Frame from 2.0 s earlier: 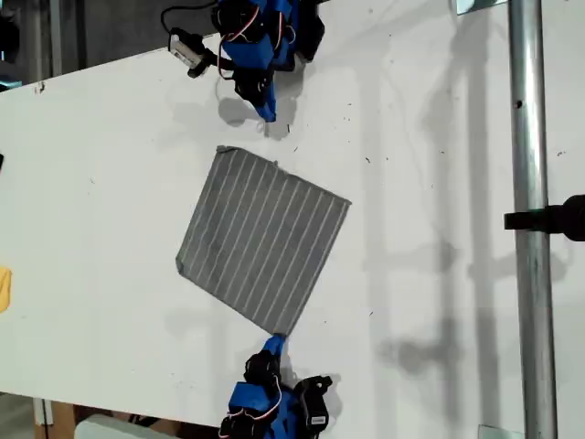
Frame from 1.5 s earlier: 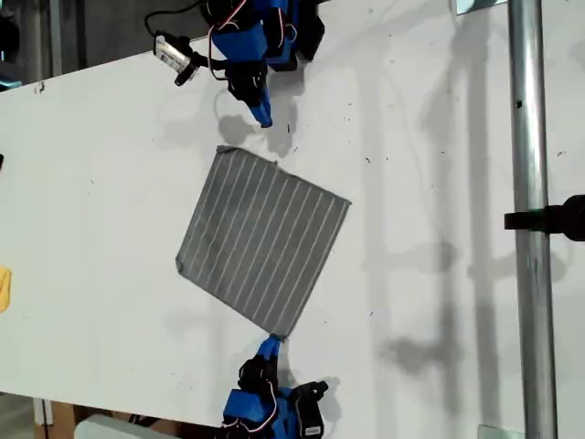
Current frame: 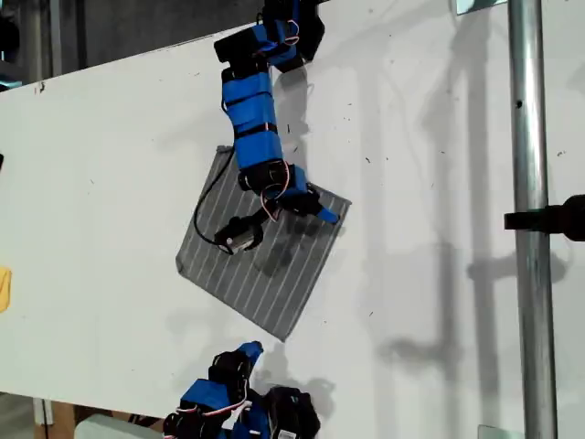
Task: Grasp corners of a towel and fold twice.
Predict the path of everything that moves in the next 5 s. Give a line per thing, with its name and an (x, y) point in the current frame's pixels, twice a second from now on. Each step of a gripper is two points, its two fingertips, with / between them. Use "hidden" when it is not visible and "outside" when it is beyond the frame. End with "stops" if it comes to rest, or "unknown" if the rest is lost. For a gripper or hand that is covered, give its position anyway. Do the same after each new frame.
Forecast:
gray striped towel: (261, 239) (261, 239) (261, 239) (261, 240) (261, 240) (260, 240) (260, 239) (265, 238) (282, 232) (265, 215) (243, 210)
robot's left gripper: (258, 338)/(258, 338) (259, 339)/(259, 339) (261, 340)/(261, 340) (261, 336)/(261, 337) (276, 331)/(270, 350) (278, 330)/(274, 350) (282, 326)/(282, 329) (284, 316)/(284, 317) (300, 316)/(300, 316) (239, 276)/(239, 277) (196, 266)/(196, 266)
robot's right gripper: (312, 201)/(294, 182) (320, 198)/(303, 181) (327, 206)/(322, 201) (328, 206)/(328, 205) (329, 206)/(328, 205) (329, 205)/(329, 205) (330, 205)/(330, 205) (335, 204)/(334, 203) (345, 200)/(344, 200) (273, 166)/(273, 166) (234, 150)/(234, 150)

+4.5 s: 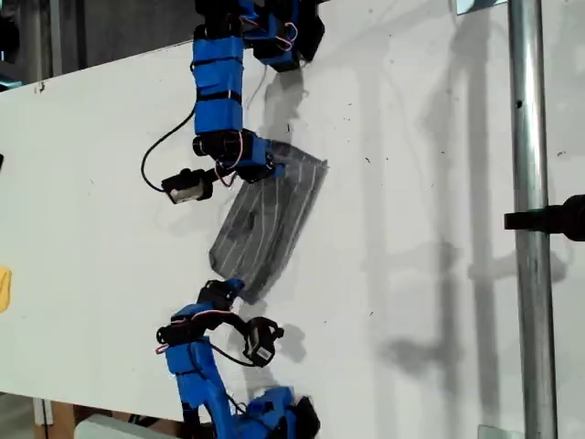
gray striped towel: (267, 216) (243, 210) (249, 209) (250, 210) (251, 211) (252, 211) (252, 211) (251, 212) (246, 216) (243, 207) (250, 155)
robot's left gripper: (244, 279)/(243, 279) (195, 265)/(195, 266) (219, 264)/(219, 264) (235, 270)/(231, 282) (222, 298)/(217, 317) (268, 334)/(267, 338) (300, 334)/(300, 334) stops
robot's right gripper: (277, 169)/(277, 169) (232, 150)/(232, 150) (279, 152)/(279, 152) (284, 146)/(279, 134) (250, 116)/(248, 76) (282, 83)/(292, 42) (280, 102)/(292, 64) (276, 116)/(286, 83) (277, 138)/(283, 107) (255, 144)/(256, 139) (257, 102)/(258, 101)

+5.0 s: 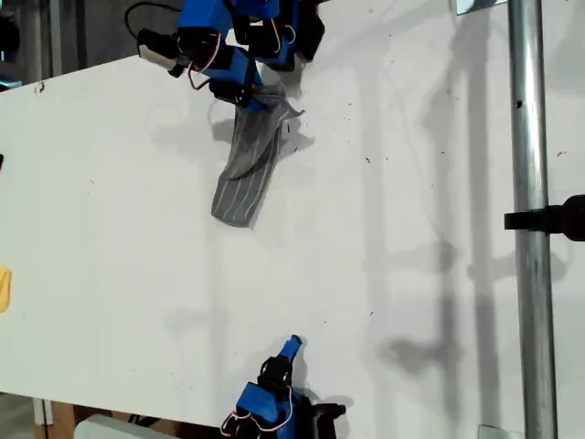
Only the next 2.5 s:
gray striped towel: (250, 155) (245, 175) (230, 187) stops
robot's right gripper: (257, 102)/(258, 101) (234, 151)/(234, 150) (212, 197)/(216, 182) (183, 174)/(188, 163) (251, 118)/(251, 118) (266, 119)/(270, 110)

